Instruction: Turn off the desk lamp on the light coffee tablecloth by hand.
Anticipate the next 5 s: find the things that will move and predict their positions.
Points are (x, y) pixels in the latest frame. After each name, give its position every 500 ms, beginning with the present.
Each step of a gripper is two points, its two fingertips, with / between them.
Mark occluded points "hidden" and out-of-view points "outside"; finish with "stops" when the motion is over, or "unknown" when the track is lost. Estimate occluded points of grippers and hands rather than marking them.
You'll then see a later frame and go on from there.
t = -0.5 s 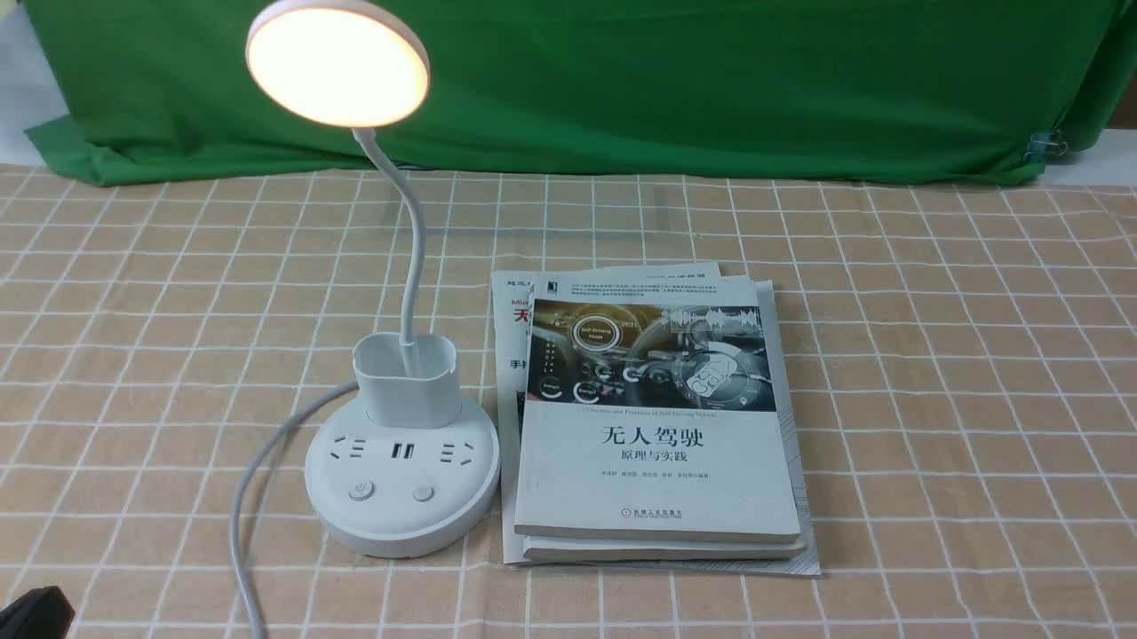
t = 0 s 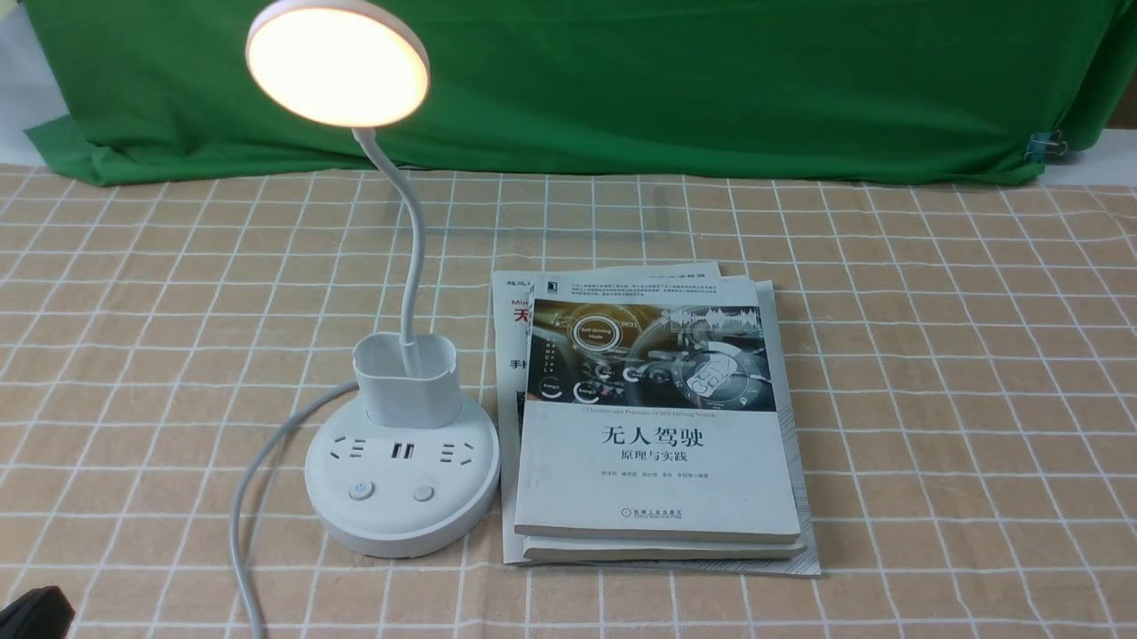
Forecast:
robot's left gripper: (26, 613)/(27, 613) (28, 562)/(29, 561) outside (156, 567)/(157, 567) (400, 500)/(400, 500) (425, 505)/(425, 505) (431, 477)/(431, 477) (442, 498)/(442, 498) (438, 494)/(438, 494) (434, 465)/(434, 465) (435, 498)/(435, 498)

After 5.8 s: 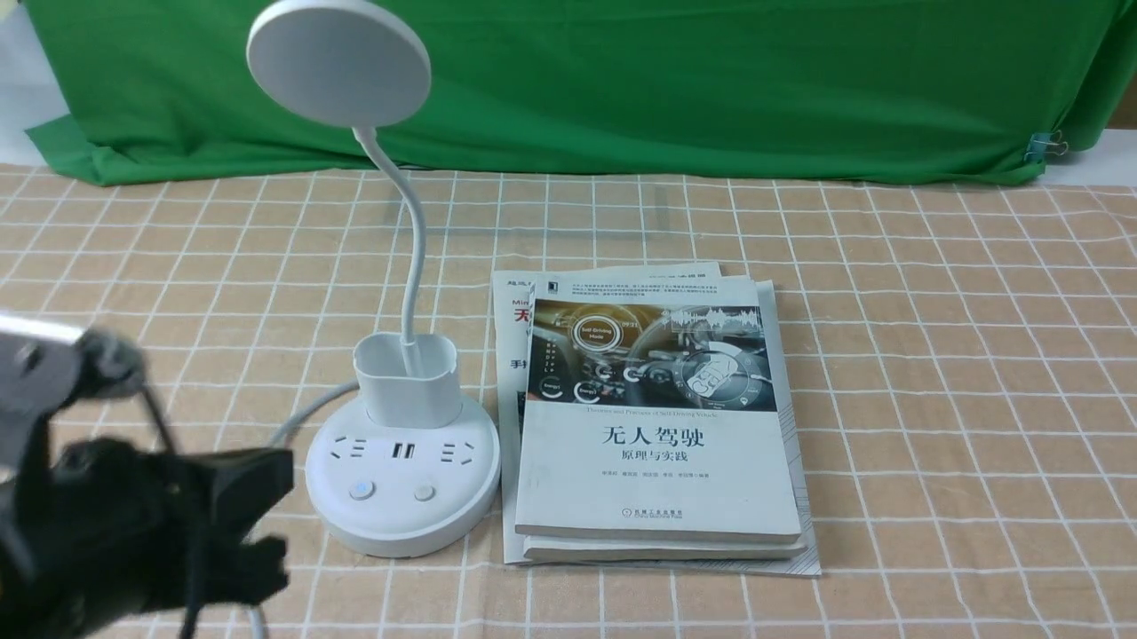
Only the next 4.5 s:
robot's left gripper: (277, 473)/(277, 473) (224, 585)/(225, 586) (197, 535)/(198, 536) (6, 559)/(7, 559) (35, 615)/(36, 615) stops

